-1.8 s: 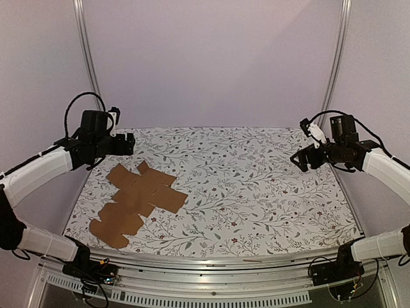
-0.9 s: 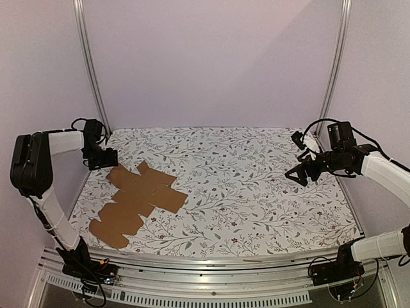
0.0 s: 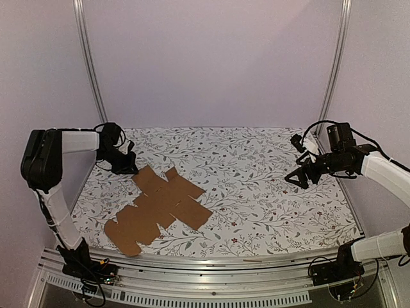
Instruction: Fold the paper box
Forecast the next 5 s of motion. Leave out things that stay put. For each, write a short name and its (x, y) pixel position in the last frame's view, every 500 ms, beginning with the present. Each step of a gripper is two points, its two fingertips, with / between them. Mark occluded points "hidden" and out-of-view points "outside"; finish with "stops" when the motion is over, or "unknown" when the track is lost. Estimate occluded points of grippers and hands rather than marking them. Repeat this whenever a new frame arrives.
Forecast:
brown cardboard box blank: (156, 209) (158, 210) (158, 210) (177, 219) (192, 218) (203, 204) (206, 201) (206, 200) (212, 192) (219, 176) (220, 190)
robot's left gripper: (138, 172)/(138, 172) (157, 170)/(166, 168) (135, 170)/(152, 171) (155, 178)/(155, 178) (177, 174)/(177, 174) (169, 160)/(169, 160) (169, 158)/(169, 158) (169, 158)/(169, 158) (155, 139)/(170, 146) (174, 115)/(189, 123) (187, 128)/(200, 138)
robot's right gripper: (286, 178)/(297, 162) (285, 179)/(295, 164) (285, 181)/(294, 167) (283, 183)/(292, 169) (271, 168)/(278, 163) (257, 181)/(260, 179) (252, 176)/(255, 176) (249, 170)/(250, 170) (252, 164)/(252, 164) (259, 138)/(259, 138) (258, 148)/(258, 148)

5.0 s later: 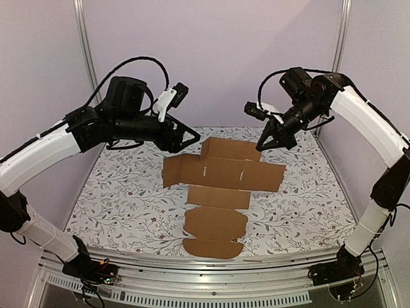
brown cardboard box blank: (220, 191) (218, 189) (216, 191) (213, 193) (214, 194) (213, 198) (217, 200) (216, 191) (217, 186) (221, 183) (214, 162)
robot's left gripper: (187, 130)/(200, 139) (197, 145)/(204, 149) (204, 146)/(205, 147) (196, 155)/(196, 155) (199, 150)/(199, 151) (203, 153)/(203, 153) (205, 156)/(205, 156) (199, 149)/(199, 149) (199, 149)/(199, 149) (196, 149)/(212, 157) (185, 104)/(203, 115)
robot's right gripper: (258, 148)/(258, 148) (254, 147)/(254, 147) (253, 153)/(254, 151) (269, 149)/(269, 143) (250, 168)/(249, 158) (249, 175)/(245, 163) (242, 172)/(240, 162) (241, 159)/(243, 156) (243, 151)/(244, 149) (245, 145)/(245, 145) (240, 129)/(240, 129)

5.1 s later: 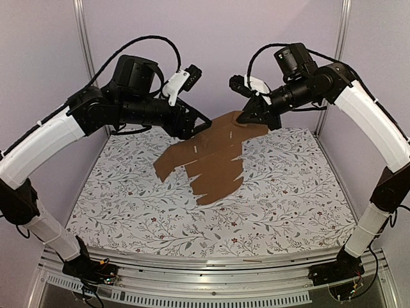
brown cardboard box blank: (211, 157) (203, 157) (205, 156) (203, 159) (204, 167) (210, 168) (216, 169) (224, 179) (228, 182) (237, 168) (243, 189)
robot's left gripper: (193, 112)/(210, 124) (200, 118)/(207, 124) (204, 120)/(209, 125) (209, 127)/(210, 127) (196, 136)/(196, 137) (201, 132)/(202, 132) (208, 133)/(208, 133) (216, 144)/(216, 145) (211, 146)/(213, 150) (172, 113)/(187, 123) (179, 158)/(194, 164)
robot's right gripper: (237, 121)/(237, 121) (231, 131)/(231, 131) (232, 129)/(232, 129) (232, 133)/(233, 124) (260, 113)/(262, 103) (240, 124)/(242, 113) (237, 133)/(237, 121) (230, 139)/(229, 130) (227, 144)/(227, 144) (246, 116)/(246, 116) (262, 145)/(262, 145)

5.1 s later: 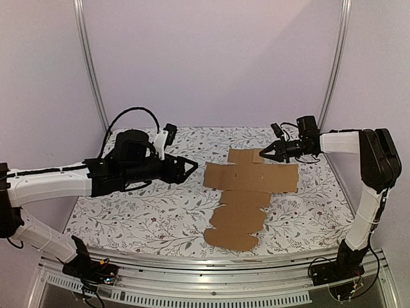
brown cardboard box blank: (245, 195) (248, 200) (252, 204) (247, 209) (243, 215) (238, 218) (235, 217) (231, 216) (229, 215) (231, 215) (234, 215)
robot's left gripper: (182, 162)/(198, 166) (188, 187)/(205, 188) (195, 184)/(211, 186) (208, 184)/(211, 185) (207, 188)/(207, 188) (207, 187)/(207, 187) (205, 184)/(207, 185) (179, 182)/(195, 189) (193, 198)/(208, 203) (205, 202)/(209, 203) (215, 205)/(216, 205)
robot's right gripper: (261, 154)/(261, 154) (263, 169)/(263, 169) (266, 158)/(266, 158) (265, 162)/(265, 162) (265, 161)/(266, 155) (259, 175)/(260, 167) (257, 178)/(257, 178) (255, 177)/(255, 177) stops

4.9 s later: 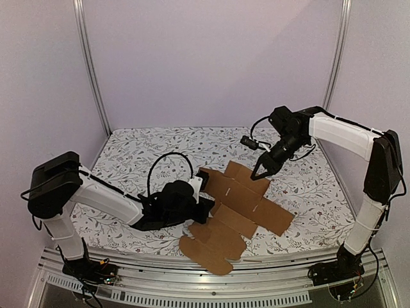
brown cardboard box blank: (235, 216) (230, 215) (225, 214) (224, 216) (232, 223) (237, 227) (240, 229) (241, 229) stops
robot's left gripper: (214, 203)/(214, 203) (224, 210)/(224, 210) (214, 208)/(214, 208) (207, 197)/(208, 198) (208, 200)/(214, 204) (204, 208)/(204, 208) (215, 213)/(215, 213) (220, 214)/(226, 219) (211, 211)/(223, 215) (220, 216)/(225, 217) (224, 218)/(224, 218)
robot's right gripper: (253, 178)/(253, 178) (253, 180)/(257, 177) (254, 165)/(257, 162) (239, 190)/(240, 189) (241, 194)/(242, 194) (241, 195)/(242, 195) (241, 195)/(242, 195) (241, 195)/(242, 195) (252, 184)/(255, 180) (261, 206)/(262, 202) (257, 216)/(258, 212)

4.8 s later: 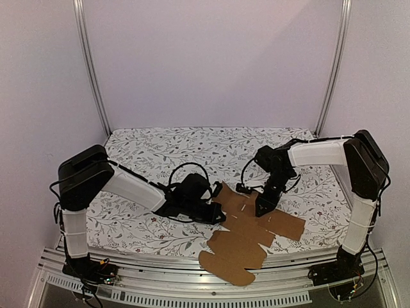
brown cardboard box blank: (247, 233) (234, 228) (230, 227) (226, 226) (230, 229) (233, 231) (238, 230) (242, 230) stops
robot's left gripper: (224, 219)/(224, 219) (208, 212)/(208, 212) (201, 209)/(205, 209) (204, 212)/(207, 211) (216, 214)/(220, 213) (222, 218)/(227, 217) (226, 218)/(229, 218) (230, 217)/(230, 217) stops
robot's right gripper: (258, 215)/(259, 212) (254, 210)/(256, 205) (241, 209)/(242, 206) (241, 208)/(242, 207) (241, 208)/(241, 207) (240, 208)/(241, 207) (243, 205)/(245, 202) (247, 210)/(248, 207) (235, 214)/(235, 214) (228, 216)/(228, 216) (243, 207)/(243, 207)

